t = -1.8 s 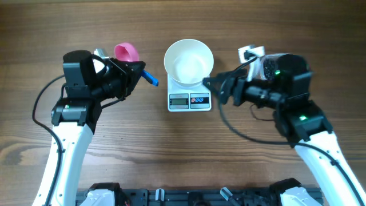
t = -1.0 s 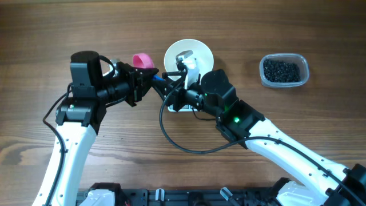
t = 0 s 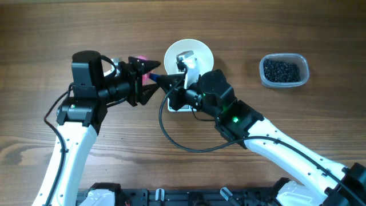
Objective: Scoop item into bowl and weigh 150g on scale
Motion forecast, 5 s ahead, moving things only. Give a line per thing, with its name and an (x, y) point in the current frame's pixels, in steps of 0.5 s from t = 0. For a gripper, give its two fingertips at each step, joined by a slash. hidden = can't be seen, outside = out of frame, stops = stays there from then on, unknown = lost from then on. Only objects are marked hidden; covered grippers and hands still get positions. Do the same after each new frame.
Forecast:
pink scoop with blue handle: (148, 71) (223, 50) (303, 60) (298, 65) (295, 68) (293, 68) stops
robot's left gripper: (158, 85)/(159, 63) (153, 78)/(165, 66) (146, 84)/(162, 72) (145, 85)/(162, 74) (144, 85)/(161, 74) (144, 86)/(161, 74) (144, 86)/(161, 74) (142, 85)/(160, 74) (141, 85)/(159, 73) (141, 85)/(159, 73) (141, 83)/(155, 75)
robot's right gripper: (158, 78)/(159, 78) (229, 51)/(230, 51) (310, 59)/(311, 60) (296, 67)/(296, 67) (295, 62)/(296, 62) (290, 65)/(291, 66) (292, 66)/(293, 66) (293, 65)/(294, 65) (285, 59)/(296, 61) (295, 36)/(320, 44) (301, 36)/(326, 47)

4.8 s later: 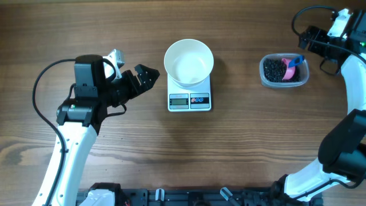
robot's left gripper: (139, 85)/(158, 73) (143, 84)/(152, 79) (168, 94)/(190, 96) (193, 118)/(215, 133) (191, 108)/(208, 129) (197, 104)/(214, 125) (199, 104)/(215, 125) (197, 108)/(213, 128) (198, 106)/(213, 127) (197, 106)/(213, 126) (196, 103)/(212, 123)

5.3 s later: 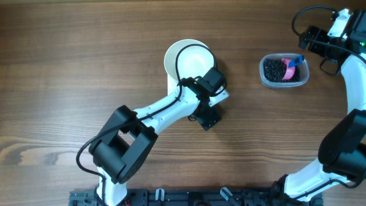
robot's left gripper: (196, 103)/(212, 123) (196, 102)/(211, 122) (195, 101)/(211, 121) (195, 101)/(211, 120) (191, 100)/(208, 120) (184, 92)/(207, 109) (89, 62)/(118, 58) (67, 74)/(95, 63) stops

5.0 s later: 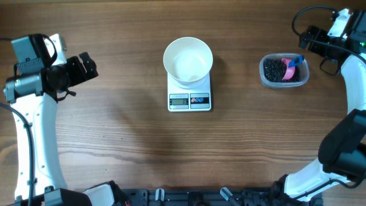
robot's left gripper: (67, 76)/(95, 65) (67, 76)/(95, 65) (67, 76)/(95, 65) (65, 68)/(93, 57) (161, 89)/(174, 114) (163, 98)/(162, 124) (162, 88)/(162, 115) (167, 90)/(166, 116) stops

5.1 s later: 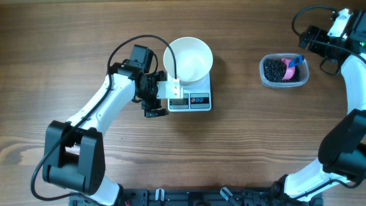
robot's right gripper: (301, 36)/(326, 46) (300, 38)/(325, 48) (292, 54)/(314, 62) (284, 60)/(300, 61) (292, 62)/(294, 63) (294, 64)/(295, 64) (296, 65)/(297, 66) (289, 60)/(289, 60) (288, 59)/(288, 59) (292, 63)/(293, 63) (303, 67)/(303, 67)

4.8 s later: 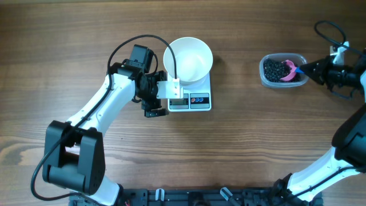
pink scoop with blue handle: (293, 70) (297, 69) (302, 66) (280, 56) (243, 49) (196, 50) (196, 50) (196, 54) (198, 50) (196, 49) (217, 41)
robot's right gripper: (301, 68)/(301, 68) (310, 68)/(310, 68) (317, 67)/(317, 67) (320, 57)/(320, 57) (256, 47)/(256, 47) (208, 45)/(208, 45) (207, 45)/(207, 45) (198, 53)/(199, 53) (200, 49)/(200, 48) (200, 48)/(200, 48) (195, 46)/(196, 46)

